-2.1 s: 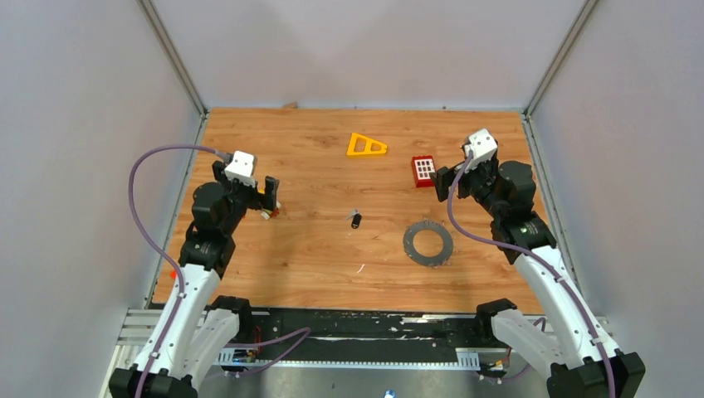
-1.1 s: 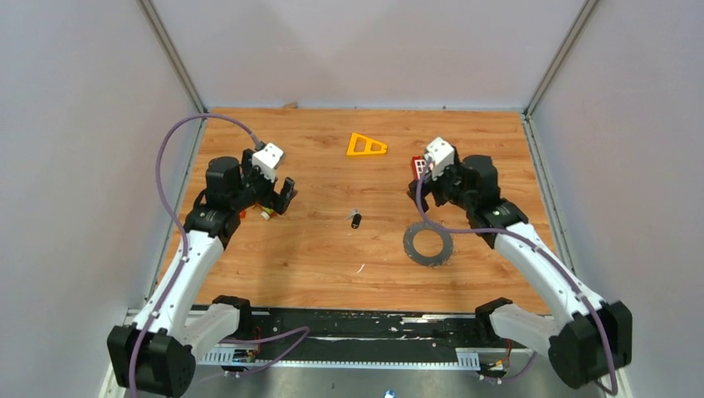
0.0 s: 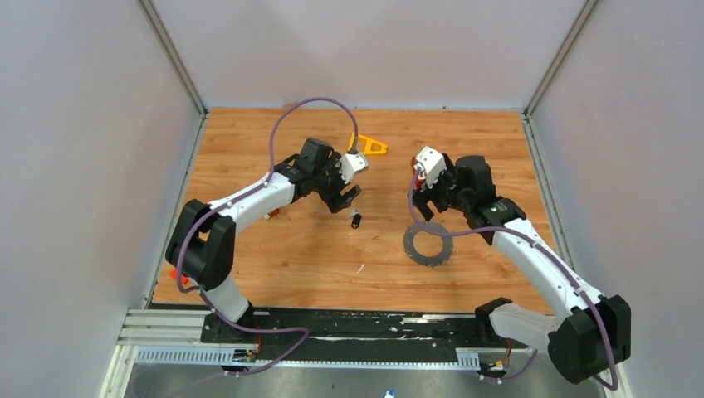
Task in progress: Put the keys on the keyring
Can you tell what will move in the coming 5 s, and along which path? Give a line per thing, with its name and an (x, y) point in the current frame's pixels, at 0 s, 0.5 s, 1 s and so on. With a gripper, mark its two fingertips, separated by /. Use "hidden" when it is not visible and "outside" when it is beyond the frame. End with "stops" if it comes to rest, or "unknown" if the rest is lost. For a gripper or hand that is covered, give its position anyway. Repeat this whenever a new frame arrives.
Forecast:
large metal keyring disc: (428, 243) (428, 243) (428, 243) (428, 243) (425, 243) (415, 236) (366, 224) (361, 225) (359, 225) stops
black-headed key: (355, 219) (355, 219) (355, 219) (355, 219) (355, 219) (354, 218) (342, 214) hidden (338, 212) stops
robot's left gripper: (336, 184)/(348, 204) (331, 197)/(345, 216) (321, 198)/(335, 219) (318, 198)/(332, 220) (318, 196)/(333, 218) (328, 196)/(340, 219) (358, 185)/(362, 201) (342, 201)/(345, 227) (329, 218)/(330, 246) stops
robot's right gripper: (412, 203)/(432, 180) (420, 223)/(431, 211) (406, 226)/(413, 219) (405, 232)/(409, 228) (406, 229)/(407, 228) (401, 217)/(401, 217) (392, 199)/(392, 198) (387, 216)/(392, 200) (382, 235)/(384, 213) (377, 240)/(376, 222) (378, 242)/(378, 231)

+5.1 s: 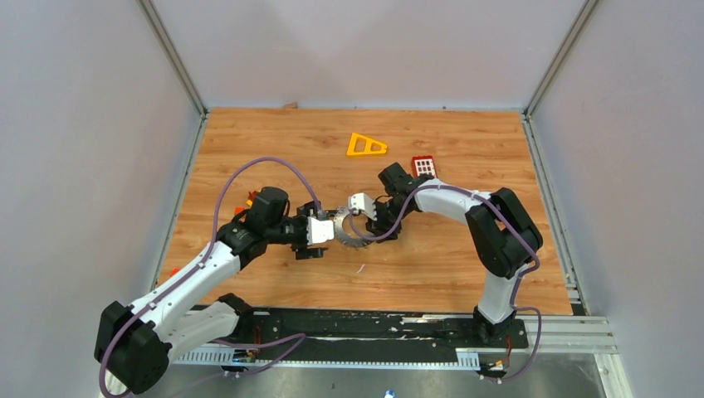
large metal keyring disc: (354, 225) (356, 224) (369, 223) (375, 221) (380, 220) (371, 228) (374, 230) (379, 231) (377, 232) (375, 233) (370, 233)
robot's left gripper: (325, 219)/(327, 247) (323, 220)/(325, 248) (334, 213)/(336, 239) (365, 196)/(365, 207) (374, 211)/(373, 219) (375, 210)/(375, 214) (375, 213)/(375, 213) (375, 215)/(375, 215) (374, 213)/(374, 213) (374, 216)/(374, 216) (373, 214)/(373, 221)
robot's right gripper: (378, 241)/(377, 232) (376, 236)/(376, 235) (377, 207)/(377, 206) (379, 207)/(379, 206) (374, 210)/(374, 209) (374, 211)/(374, 210) (374, 211)/(374, 210) (375, 212)/(376, 200) (379, 216)/(379, 206) (379, 216)/(378, 213) (377, 215)/(377, 214)

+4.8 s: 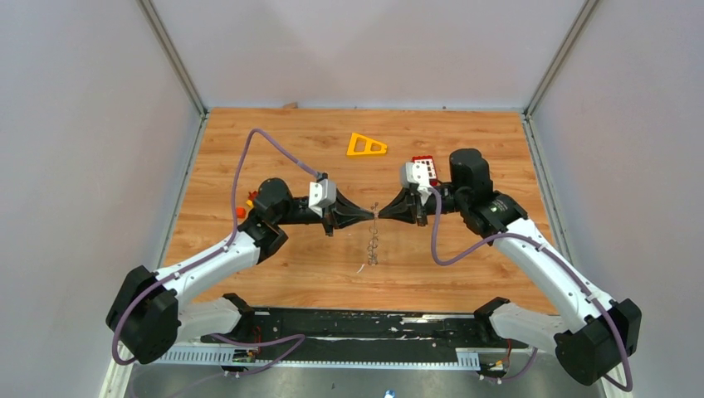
robot's left gripper: (374, 216)/(374, 216) (372, 203)/(373, 217) (372, 212)/(371, 219) (372, 216)/(372, 223) (371, 222)/(370, 232) (373, 224)/(373, 227) (372, 221)/(372, 221) (374, 216)/(374, 216) (376, 218)/(376, 218) stops

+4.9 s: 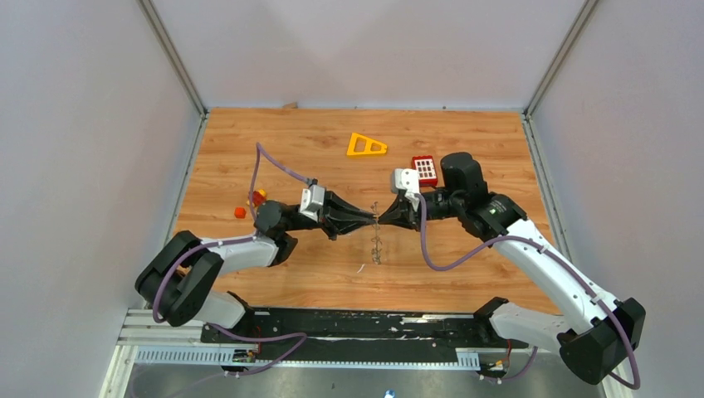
large metal keyring disc: (376, 232) (378, 229) (371, 233) (374, 233) (373, 233) (371, 223) (359, 240) (361, 241) (367, 238) (370, 238) (369, 232)
robot's left gripper: (376, 217)/(376, 219) (375, 202)/(375, 219) (374, 212)/(374, 221) (373, 218)/(373, 223) (376, 219)/(376, 219) (373, 207)/(373, 207) (363, 220)/(363, 220) (363, 224)/(363, 224) (366, 224)/(366, 224) (366, 224)/(366, 224) (363, 202)/(364, 217)
robot's right gripper: (378, 220)/(378, 219) (382, 221)/(382, 220) (379, 221)/(379, 220) (380, 223)/(380, 221) (377, 223)/(378, 221) (378, 224)/(378, 216) (372, 217)/(373, 206) (369, 226)/(369, 218) (367, 228)/(367, 221) (367, 224)/(367, 223) (372, 208)/(372, 207)

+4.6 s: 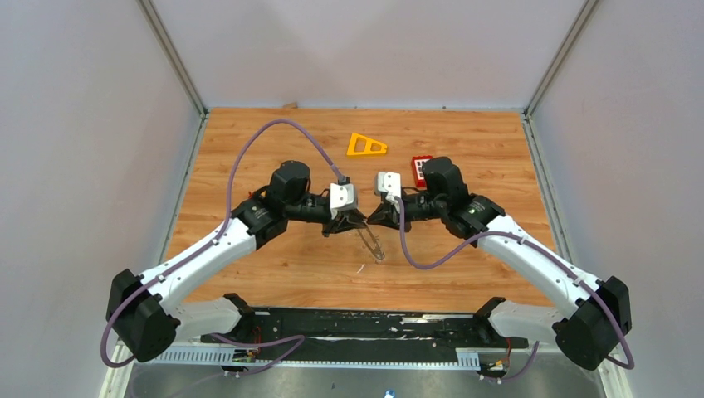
large metal keyring disc: (370, 239) (369, 230) (368, 222) (369, 221) (374, 222) (372, 219) (363, 213) (352, 225) (355, 236) (360, 234) (364, 232)
robot's left gripper: (366, 220)/(367, 225) (363, 203)/(364, 215) (369, 206)/(370, 208) (370, 209)/(370, 209) (372, 208)/(372, 208) (372, 209)/(372, 209) (362, 204)/(362, 204) (351, 217)/(351, 217) (356, 223)/(356, 223) stops
robot's right gripper: (367, 220)/(367, 219) (372, 207)/(372, 206) (372, 206)/(372, 205) (374, 207)/(374, 206) (375, 206)/(375, 205) (374, 206)/(374, 205) (377, 207)/(380, 195) (373, 211)/(374, 200) (364, 227)/(363, 217) (362, 224)/(362, 223) (364, 221)/(363, 220)

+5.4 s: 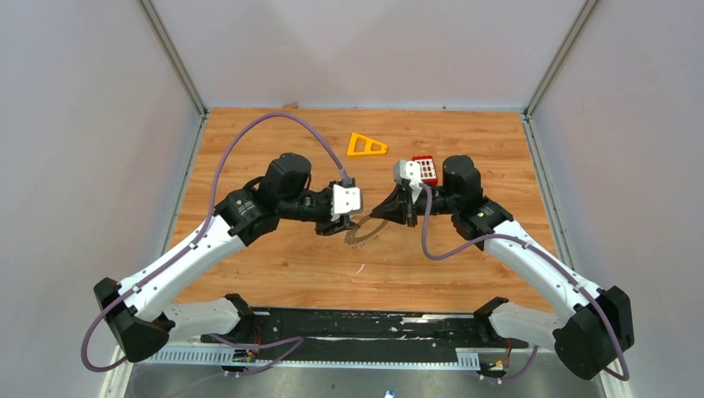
robot's left gripper: (360, 212)/(360, 227) (365, 212)/(366, 225) (364, 216)/(364, 216) stops

